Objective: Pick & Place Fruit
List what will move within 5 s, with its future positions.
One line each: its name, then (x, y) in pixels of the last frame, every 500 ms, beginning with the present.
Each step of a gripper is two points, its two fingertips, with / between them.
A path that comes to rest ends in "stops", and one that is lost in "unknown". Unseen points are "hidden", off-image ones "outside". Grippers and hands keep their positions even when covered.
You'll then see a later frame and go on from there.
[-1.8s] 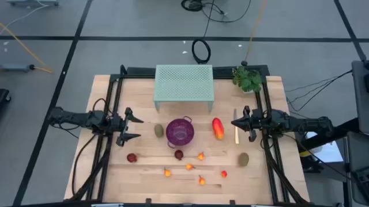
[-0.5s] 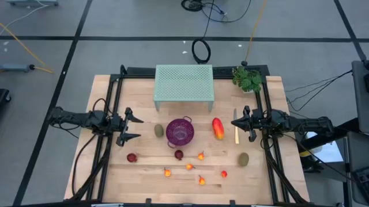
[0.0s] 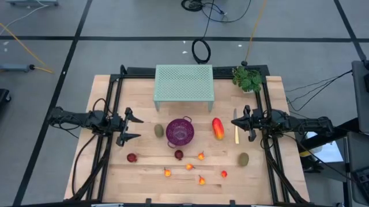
robot's left gripper: (143, 123)/(140, 136) (144, 123)/(141, 136) (143, 123)/(141, 136) (133, 112)/(128, 124) (149, 120)/(145, 131) (166, 118)/(165, 126) (165, 121)/(174, 128) (167, 122)/(178, 125) (167, 122)/(177, 125) (164, 123)/(174, 128) (164, 124)/(174, 129)
robot's right gripper: (229, 123)/(229, 123) (232, 119)/(232, 119) (237, 113)/(237, 113) stops

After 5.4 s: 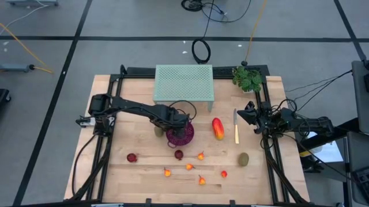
purple colander: (180, 132) (180, 132) (181, 133) (179, 133) (177, 132) (175, 136) (175, 137) (177, 129) (180, 117) (183, 107) (183, 100)
robot's left gripper: (164, 126)/(173, 132) (166, 127)/(171, 130) (169, 128)/(169, 129) (169, 127)/(169, 127) (168, 124)/(168, 124) (165, 130)/(165, 130) (165, 130)/(165, 130) (168, 127)/(168, 127) (170, 113)/(170, 113) (174, 93)/(174, 93) (173, 90)/(173, 90)

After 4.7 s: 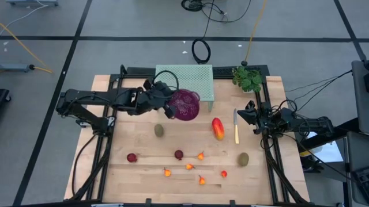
purple colander: (184, 105) (182, 97) (179, 79) (174, 74) (170, 71) (170, 71) (171, 74) (172, 77) stops
robot's left gripper: (174, 91)/(174, 91) (171, 83)/(171, 83) (167, 71)/(167, 71) (161, 67)/(161, 67) (159, 70)/(159, 70) (159, 70)/(159, 70) (158, 70)/(158, 70) (161, 77)/(161, 77) stops

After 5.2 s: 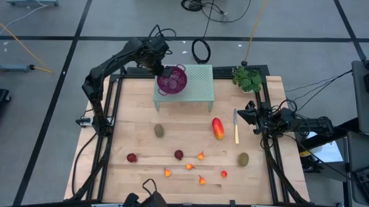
robot's left gripper: (161, 76)/(161, 76) (161, 76)/(161, 76) (161, 76)/(161, 76) (160, 75)/(161, 76) (155, 73)/(157, 74) (147, 80)/(149, 80) (147, 86)/(147, 86) (148, 89)/(149, 89) (159, 105)/(159, 105) (157, 112)/(157, 112) (153, 117)/(153, 117)

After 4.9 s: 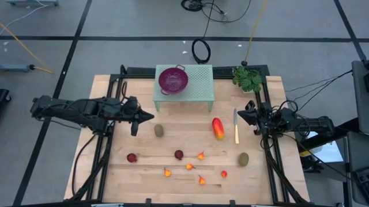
robot's left gripper: (154, 116)/(154, 116) (149, 119)/(149, 119) (145, 120)/(145, 120) (142, 121)/(142, 121) stops
robot's right gripper: (236, 113)/(236, 113) (235, 110)/(235, 109) (226, 108)/(226, 108) (216, 114)/(216, 114) (213, 124)/(213, 124) (219, 130)/(219, 130) (220, 132)/(220, 132) (220, 131)/(221, 130) (218, 130)/(222, 127) (218, 131)/(226, 125) (217, 130)/(226, 125)

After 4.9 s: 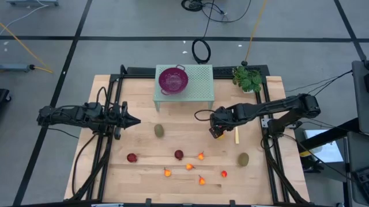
red-yellow mango: (218, 128) (218, 128) (218, 128) (218, 128) (219, 128) (219, 128) (220, 128) (221, 128) (218, 130) (207, 125) (197, 120)
robot's right gripper: (218, 130)/(227, 125) (218, 130)/(226, 124) (217, 131)/(227, 123) (214, 131)/(224, 122) (214, 132)/(225, 124) (213, 130)/(224, 124) (215, 131)/(225, 125) (214, 130)/(222, 126) (214, 133)/(220, 130) (200, 132)/(203, 128) (194, 121)/(195, 115)

